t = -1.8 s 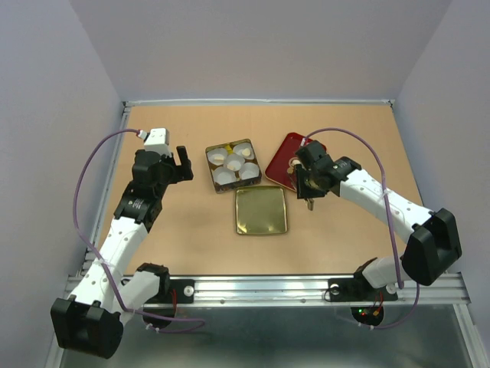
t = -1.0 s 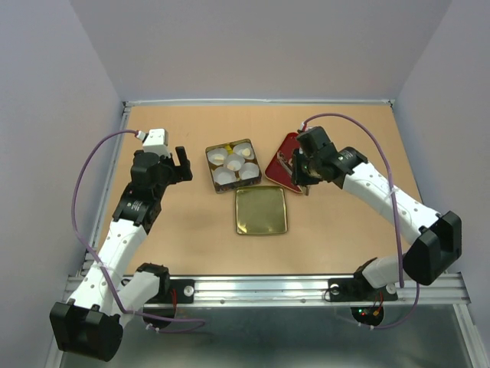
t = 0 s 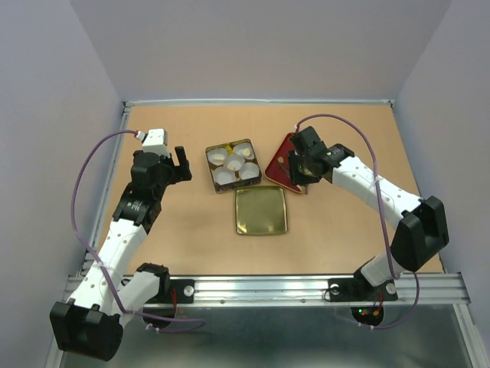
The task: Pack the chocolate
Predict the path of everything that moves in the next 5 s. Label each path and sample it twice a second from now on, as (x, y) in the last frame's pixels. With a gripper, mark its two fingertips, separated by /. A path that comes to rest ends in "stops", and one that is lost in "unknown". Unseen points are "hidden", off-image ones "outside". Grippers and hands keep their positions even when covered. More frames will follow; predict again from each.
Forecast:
metal tongs: (295, 177) (295, 174) (295, 170) (296, 167) (280, 162) (268, 168) (266, 172) (290, 161) (313, 163) (316, 180) (314, 181)
brown chocolate: (280, 160) (280, 158) (281, 155) (281, 153) (262, 147) (249, 154) (250, 169) (251, 174) stops
robot's right gripper: (293, 181)/(303, 180) (291, 181)/(300, 179) (291, 180)/(298, 179) (296, 174)/(303, 173) (283, 164)/(289, 163) (267, 178)/(273, 176) (266, 180)/(275, 178) (276, 168)/(285, 166) (316, 168)/(326, 167) (315, 187)/(327, 187) (313, 186)/(324, 185)

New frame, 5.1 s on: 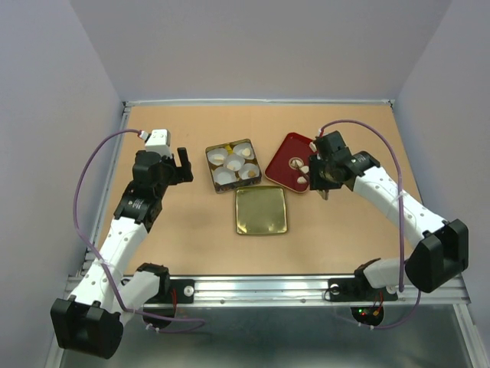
metal tongs: (314, 181) (314, 186) (314, 182) (314, 176) (299, 164) (272, 164) (259, 166) (260, 162) (287, 154) (308, 157) (314, 171)
white chocolate: (305, 169) (305, 169) (304, 168) (302, 163) (284, 150) (255, 151) (242, 159) (237, 165) stops
robot's right gripper: (312, 186)/(323, 186) (312, 191)/(324, 191) (315, 190)/(322, 189) (315, 185)/(322, 184) (306, 170)/(313, 169) (268, 176)/(274, 175) (259, 172)/(266, 170) (254, 171)/(263, 169) (266, 163)/(275, 161) (306, 170)/(315, 169) (311, 177)/(321, 175)

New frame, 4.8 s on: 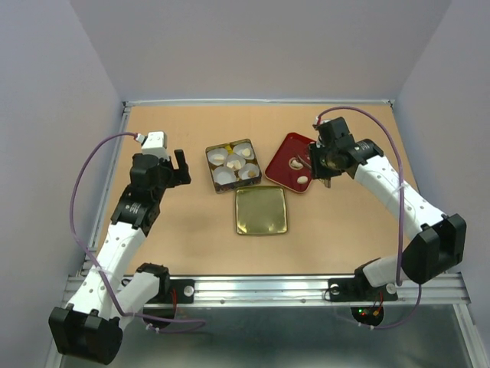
metal tongs: (315, 170) (312, 172) (311, 173) (313, 171) (315, 169) (315, 171) (314, 169) (294, 163) (277, 163) (270, 169) (270, 170)
white chocolate: (296, 163) (296, 163) (296, 163) (297, 163) (300, 161) (300, 160) (298, 157) (274, 149) (255, 150) (250, 156) (245, 171)
robot's right gripper: (313, 175)/(322, 173) (309, 178)/(318, 176) (310, 181)/(319, 178) (312, 174)/(321, 172) (314, 175)/(323, 173) (315, 178)/(322, 177) (314, 178)/(321, 176) (301, 168)/(307, 167) (273, 181)/(279, 179) stops

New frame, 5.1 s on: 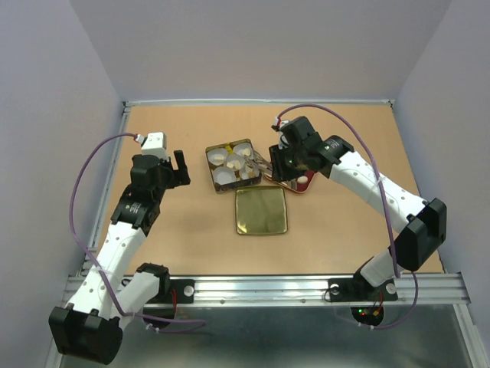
metal tongs: (270, 170) (284, 165) (315, 190) (317, 191) (315, 191) (315, 191) (313, 190) (302, 168) (278, 168) (251, 174) (246, 173)
white chocolate: (302, 179) hidden (302, 179) (302, 179) (302, 179) (302, 179) (302, 178) (288, 156) (261, 157) (231, 165) (226, 166)
robot's right gripper: (271, 180)/(279, 177) (285, 175)/(294, 173) (314, 199)/(323, 197) (316, 195)/(326, 194) (312, 196)/(323, 195) (313, 197)/(323, 196) (312, 198)/(321, 196) (303, 173)/(311, 172) (276, 172)/(283, 170) (253, 183)/(260, 181) (248, 183)/(255, 180)

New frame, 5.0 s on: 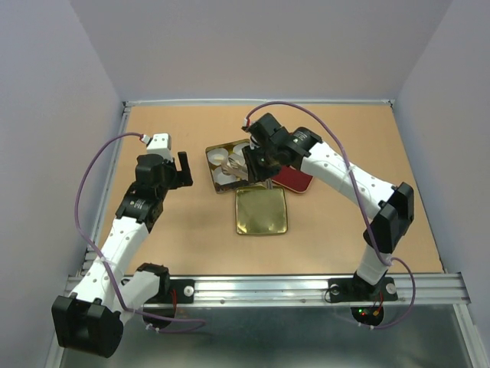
metal tongs: (246, 173) (245, 175) (260, 164) (310, 148) (325, 148) (327, 153) (326, 156) (325, 157) (327, 156) (326, 157) (294, 165)
white chocolate: (226, 166) (226, 178) stops
white chocolate: hidden hidden hidden (313, 146) (313, 146) (313, 146) (313, 146) (313, 146) (314, 143) (311, 143) (274, 153)
robot's right gripper: (248, 183)/(255, 180) (246, 185)/(255, 181) (253, 177)/(263, 174) (313, 150)/(323, 149) (324, 153)/(334, 153) (325, 161)/(335, 161) (325, 163)/(335, 162) (326, 164)/(331, 164) (327, 166)/(333, 165) (328, 166)/(333, 165) (297, 177)/(302, 176)

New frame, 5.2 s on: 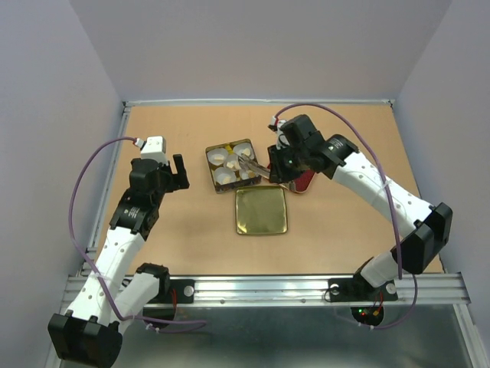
metal tongs: (266, 172) (252, 181) (247, 176) (245, 179) (244, 180) (268, 177) (305, 173) (342, 168) (352, 174) (347, 185) (345, 187)
white chocolate: (243, 159) (229, 171) (226, 167) (224, 173) (222, 177) stops
robot's right gripper: (270, 180)/(275, 179) (256, 190)/(261, 188) (250, 186)/(255, 184) (248, 189)/(253, 187) (247, 190)/(253, 188) (249, 187)/(255, 184) (285, 151)/(292, 150) (348, 162)/(356, 163) (345, 181)/(351, 182) (341, 192)/(347, 193) (338, 178)/(345, 179)

